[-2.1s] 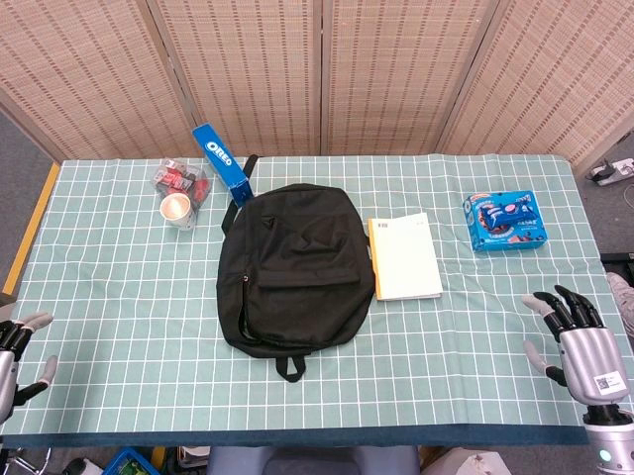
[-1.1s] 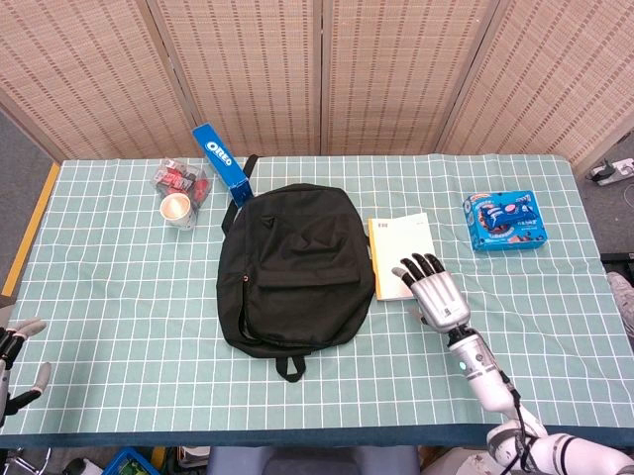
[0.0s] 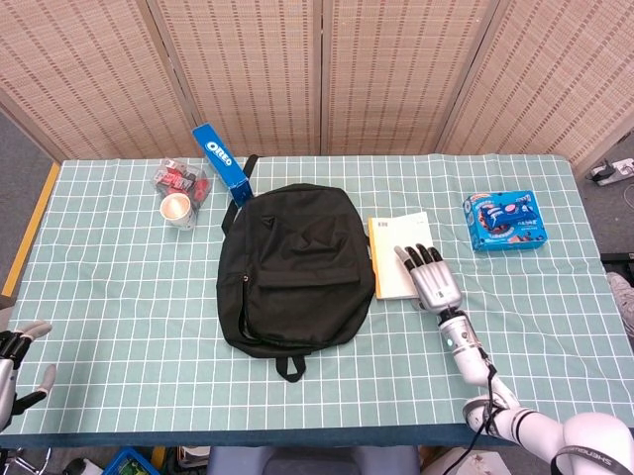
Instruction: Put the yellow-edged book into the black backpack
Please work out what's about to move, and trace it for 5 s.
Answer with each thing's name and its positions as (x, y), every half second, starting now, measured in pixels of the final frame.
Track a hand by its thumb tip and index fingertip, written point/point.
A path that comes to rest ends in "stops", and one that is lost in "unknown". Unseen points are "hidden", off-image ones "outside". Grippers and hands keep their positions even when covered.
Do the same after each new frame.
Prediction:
yellow-edged book: (403, 255) (401, 249) (397, 238) (393, 224) (390, 218) (394, 235) (439, 239) (465, 244) (474, 249) (441, 271) (381, 307)
left robot hand: (52, 367)/(51, 328) (52, 368)/(50, 328) (51, 369)/(49, 329) (51, 366)/(50, 326) (56, 355)/(56, 314) (101, 327)/(110, 287) (186, 332)/(207, 299) (247, 342)/(273, 313) (277, 345)/(301, 315) (284, 315)/(302, 290) (282, 265)/(295, 250)
right robot hand: (412, 296)/(396, 248) (410, 288)/(391, 242) (405, 275)/(387, 236) (400, 259)/(387, 230) (398, 246)/(390, 227) (408, 251)/(403, 236) (468, 267)/(462, 253) (498, 276)/(493, 261) (510, 281)/(506, 265) (478, 300)/(473, 285) (418, 331)/(412, 319)

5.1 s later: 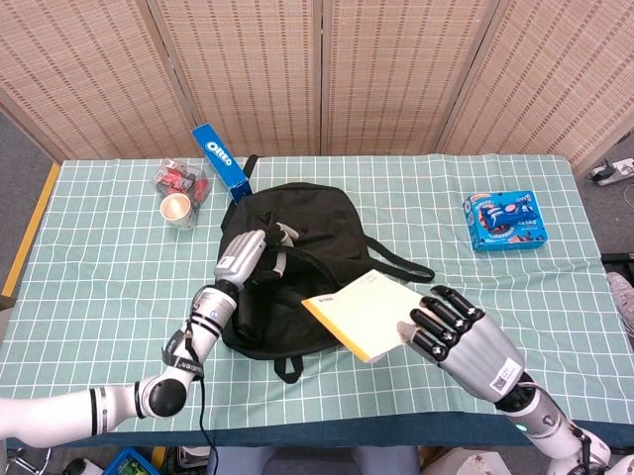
yellow-edged book: (369, 315) (321, 324) (302, 310) (300, 310) (300, 310) (299, 293) (296, 285) (299, 277) stops
left robot hand: (281, 255)/(293, 241) (278, 237)/(290, 226) (273, 231)/(285, 221) (275, 237)/(288, 228) (276, 244)/(291, 235) (269, 240)/(284, 231) (262, 234)/(276, 224) (261, 234)/(276, 224) (255, 224)/(269, 215) (263, 222)/(267, 192) (255, 252)/(245, 185)
right robot hand: (406, 337)/(399, 326) (342, 341)/(334, 334) (302, 328)/(293, 322) (303, 331)/(294, 329) (308, 331)/(299, 333) (304, 309)/(295, 308) (300, 301)/(291, 298) (301, 292)/(293, 286) (291, 301)/(274, 286) (331, 309)/(309, 291) (398, 308)/(372, 278)

